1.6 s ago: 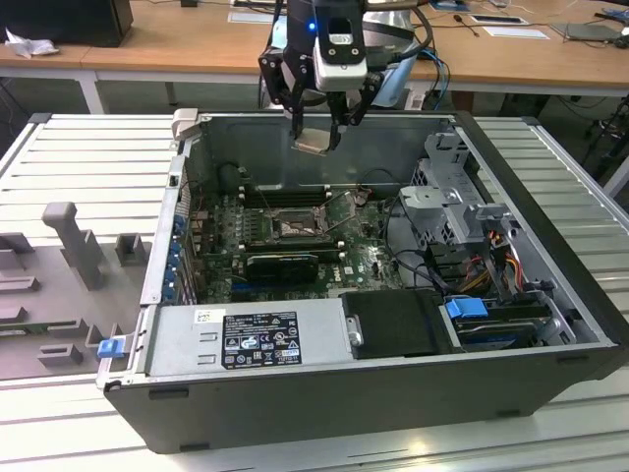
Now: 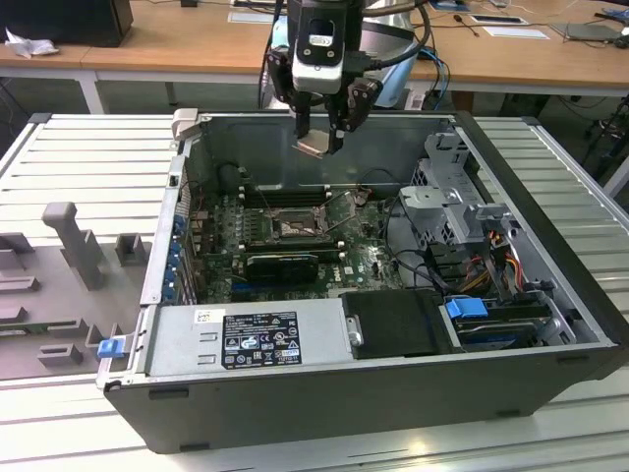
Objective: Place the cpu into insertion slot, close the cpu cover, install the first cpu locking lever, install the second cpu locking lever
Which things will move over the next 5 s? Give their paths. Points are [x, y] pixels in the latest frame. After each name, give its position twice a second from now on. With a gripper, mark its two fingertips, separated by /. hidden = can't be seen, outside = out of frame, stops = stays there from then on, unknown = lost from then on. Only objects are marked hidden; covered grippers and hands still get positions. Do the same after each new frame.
silver CPU: [314, 144] [316, 145] [317, 147] [318, 148] [319, 150] [320, 151] [320, 152] stops
gripper: [333, 151]/[305, 138] [333, 154]/[307, 139] [332, 156]/[310, 140] [332, 158]/[312, 141] [332, 159]/[313, 141] [331, 161]/[315, 142] [331, 163]/[316, 144] [330, 166]/[316, 147] stops

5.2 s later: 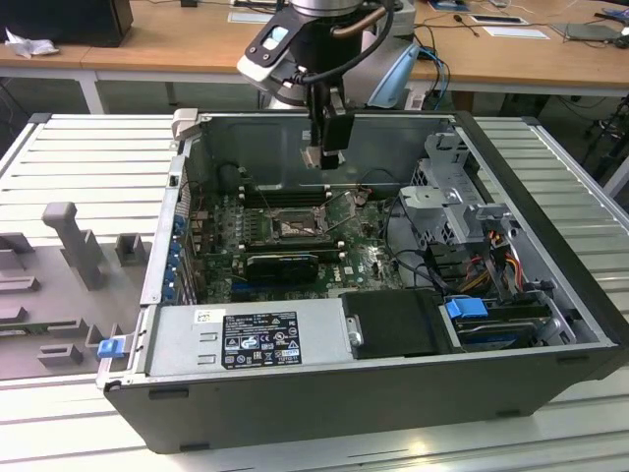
silver CPU: [322, 156] [324, 158] [324, 159] [324, 160] [324, 161] [324, 163] [323, 166] [323, 169] [322, 171] [320, 176] [318, 180]
gripper: [328, 169]/[321, 149] [327, 170]/[322, 150] [326, 171]/[323, 151] [325, 172]/[324, 151] [324, 172]/[325, 152] [323, 173]/[326, 153] [321, 175]/[327, 155] [323, 177]/[325, 157] [323, 182]/[322, 162] [322, 188]/[319, 167] [316, 194]/[314, 173]

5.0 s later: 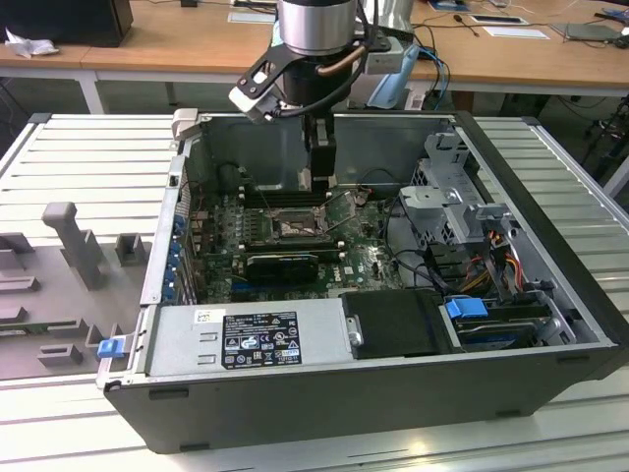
silver CPU: [318, 180] [315, 187] [311, 194] [308, 201] [306, 206] [304, 209] [302, 213] [301, 215] [298, 217] stops
gripper: [316, 194]/[314, 173] [311, 201]/[309, 180] [310, 207]/[307, 186] [308, 212]/[306, 192] [307, 217]/[304, 196] [305, 221]/[302, 201] [302, 226]/[300, 206] [300, 229]/[298, 210] [298, 231]/[296, 212] stops

